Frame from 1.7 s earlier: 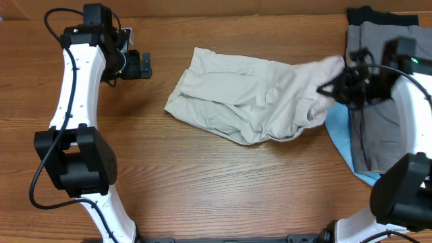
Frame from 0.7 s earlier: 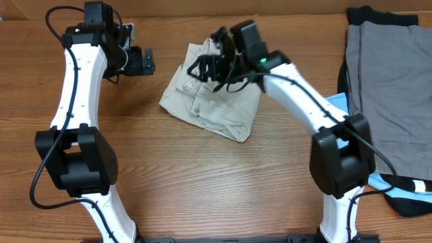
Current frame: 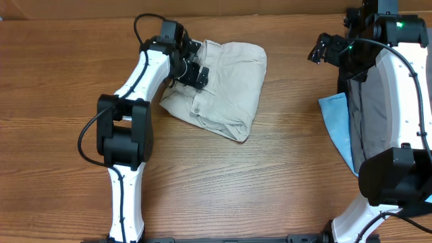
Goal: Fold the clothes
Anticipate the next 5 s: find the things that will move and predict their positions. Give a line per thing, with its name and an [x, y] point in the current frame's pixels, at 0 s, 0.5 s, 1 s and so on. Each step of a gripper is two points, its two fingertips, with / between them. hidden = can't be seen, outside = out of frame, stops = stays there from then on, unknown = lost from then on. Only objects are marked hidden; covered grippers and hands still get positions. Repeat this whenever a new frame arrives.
beige shorts: [219, 88] [216, 86] [161, 73] [92, 57] [105, 58] [107, 58] [83, 56] [76, 51] stops
robot's left gripper: [183, 72]/[207, 81] [200, 79]/[201, 80] [129, 75]/[129, 74] [77, 71]/[77, 70] [113, 70]/[114, 69] [84, 79]/[84, 78] [64, 54]/[50, 27] [41, 14]/outside [58, 70]/[41, 44] [14, 44]/[31, 22] [52, 15]/[89, 16]

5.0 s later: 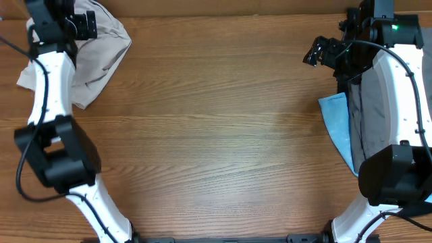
beige shorts: [76, 53] [76, 53] [76, 55] [76, 56] [77, 57] [79, 59] [160, 75] [221, 76] [283, 97] [345, 118] [370, 127]
robot's left gripper: [52, 15]/[89, 16] [76, 72]/[106, 69] [88, 88]/[117, 82] [57, 14]/[89, 6] [49, 47]/[76, 38] [68, 37]/[69, 36] [201, 47]/[202, 48] [266, 33]/[267, 33] [379, 23]/[380, 24] [359, 12]/[382, 36] outside
robot's right gripper: [305, 61]/[334, 74] [305, 60]/[334, 73] [305, 61]/[334, 74] [305, 62]/[334, 75] [304, 62]/[334, 75] [304, 62]/[334, 76] [310, 64]/[339, 78] [344, 64]/[370, 84] outside outside [393, 29]/outside

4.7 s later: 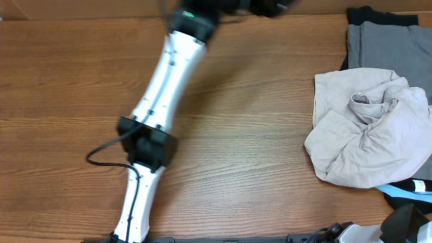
robot's left gripper: outside outside [105, 0]/outside [103, 1]/outside [103, 1]/outside [103, 1]/outside [103, 1]/outside [103, 1]/outside [103, 1]/outside [107, 8]/outside [129, 48]/[161, 34]
robot's right gripper: outside [344, 23]/[385, 29] [285, 13]/[320, 24] outside [284, 35]/[322, 31] [303, 121]/[337, 117] [304, 137]/[336, 137] [308, 136]/[341, 136] stops

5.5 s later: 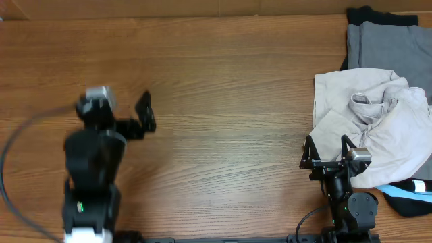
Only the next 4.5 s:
robot's left gripper: [109, 95]/[147, 93] [103, 139]/[139, 135] [106, 146]/[141, 141] stops

